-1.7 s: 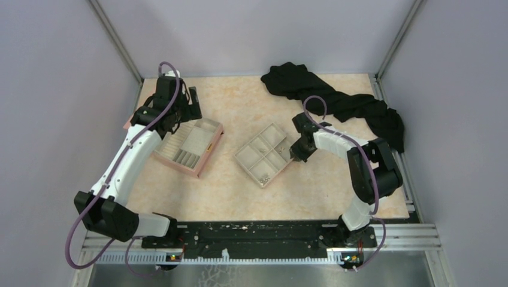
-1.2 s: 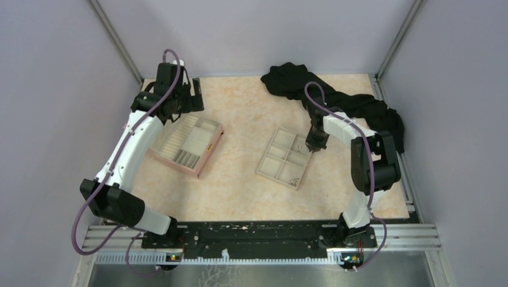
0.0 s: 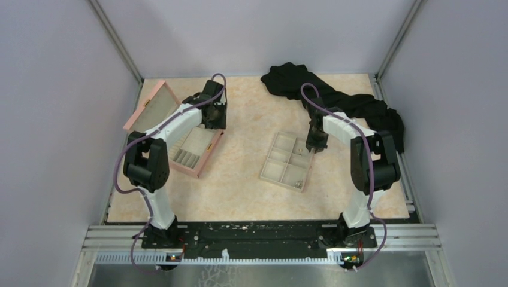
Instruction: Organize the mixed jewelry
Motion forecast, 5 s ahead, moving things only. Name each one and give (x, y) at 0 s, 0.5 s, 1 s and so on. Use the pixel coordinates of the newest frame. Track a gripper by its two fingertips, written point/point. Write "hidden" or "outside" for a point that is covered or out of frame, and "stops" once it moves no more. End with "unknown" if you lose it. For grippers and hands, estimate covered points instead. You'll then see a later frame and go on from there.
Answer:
pink jewelry box: (176, 133) (193, 134) (225, 135) stops
beige compartment tray: (287, 161) (287, 161) (287, 161) (288, 161) (290, 161) (289, 164) (285, 166) (282, 165) (278, 159) (272, 155) (264, 152)
robot's left gripper: (218, 128)/(224, 128) (235, 127)/(235, 127) (267, 128)/(268, 128) (272, 117)/(284, 116) (202, 76)/(217, 71) (168, 117)/(179, 105) (182, 134)/(190, 121) (190, 142)/(198, 130) (199, 146)/(207, 134) (203, 144)/(212, 133) (205, 143)/(215, 132)
robot's right gripper: (311, 151)/(315, 152) (313, 153)/(320, 155) (313, 157)/(319, 159) (312, 155)/(315, 156) (316, 149)/(316, 149) (314, 156)/(314, 156) (308, 159)/(309, 159) (306, 158)/(306, 158) (302, 154)/(302, 154) (294, 150)/(294, 150) (280, 140)/(287, 143)

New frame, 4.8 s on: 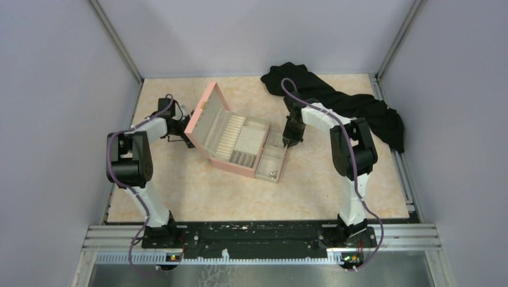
pink jewelry box: (227, 132) (227, 132) (226, 132) (226, 132) (229, 134) (239, 142) stops
robot's left gripper: (206, 143)/(215, 132) (203, 137)/(213, 127) (202, 137)/(213, 127) (202, 137)/(213, 128) (199, 119)/(212, 112) (238, 108)/(254, 107) (248, 132)/(263, 135) (235, 88)/(255, 91) (190, 98)/(209, 94) (193, 114)/(211, 109) (192, 110)/(211, 105)
robot's right gripper: (285, 146)/(287, 147) (297, 143)/(298, 143) (280, 146)/(280, 146) (264, 142)/(265, 142) (295, 134)/(296, 135) (302, 139)/(303, 140) (304, 139)/(306, 140) (310, 134)/(314, 136) (295, 126)/(297, 127) (270, 142)/(270, 142) (275, 133)/(277, 135)

